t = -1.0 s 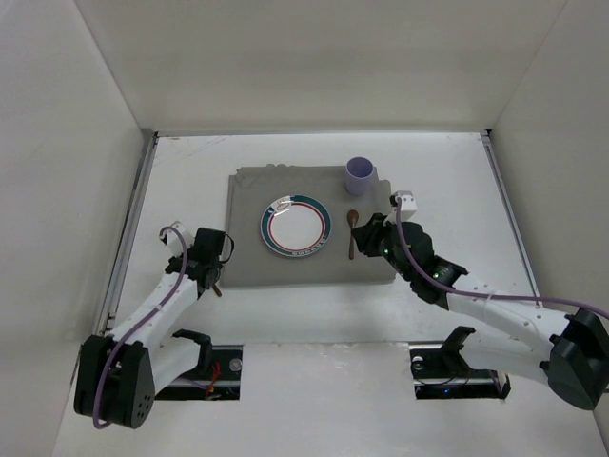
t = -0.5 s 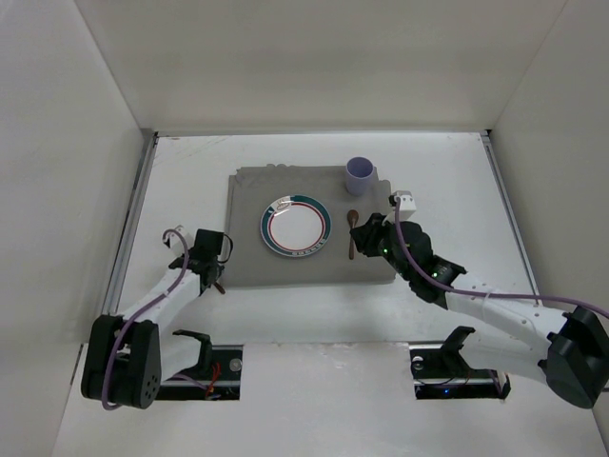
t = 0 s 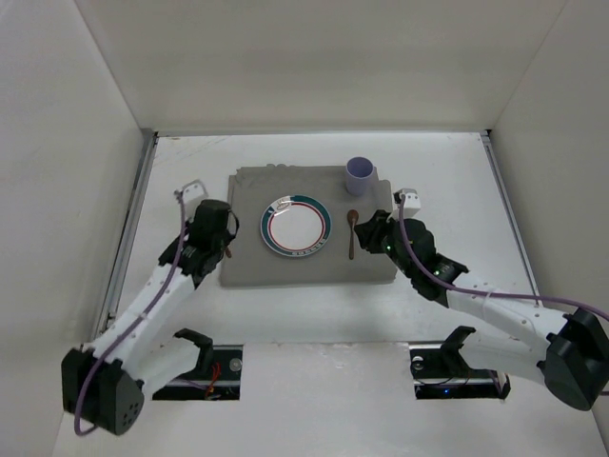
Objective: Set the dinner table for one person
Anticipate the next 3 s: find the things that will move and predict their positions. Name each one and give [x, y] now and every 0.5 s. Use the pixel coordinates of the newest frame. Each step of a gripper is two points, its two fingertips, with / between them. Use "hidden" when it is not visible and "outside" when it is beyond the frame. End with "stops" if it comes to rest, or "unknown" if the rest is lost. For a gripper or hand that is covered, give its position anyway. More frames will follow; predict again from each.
brown wooden fork: [218, 231] hidden [250, 234] stops
robot's left gripper: [217, 232]/[221, 230] [244, 227]/[248, 227] [251, 233]/[254, 233] [247, 237]/[250, 237] [242, 233]/[253, 235] [216, 219]/[229, 215] [182, 263]/[194, 250]
robot's right gripper: [356, 226]/[362, 226] [356, 227]/[363, 228] [358, 224]/[367, 225] [362, 224]/[371, 226] [362, 224]/[371, 226] [376, 221]/[386, 224] [400, 215]/[412, 224]

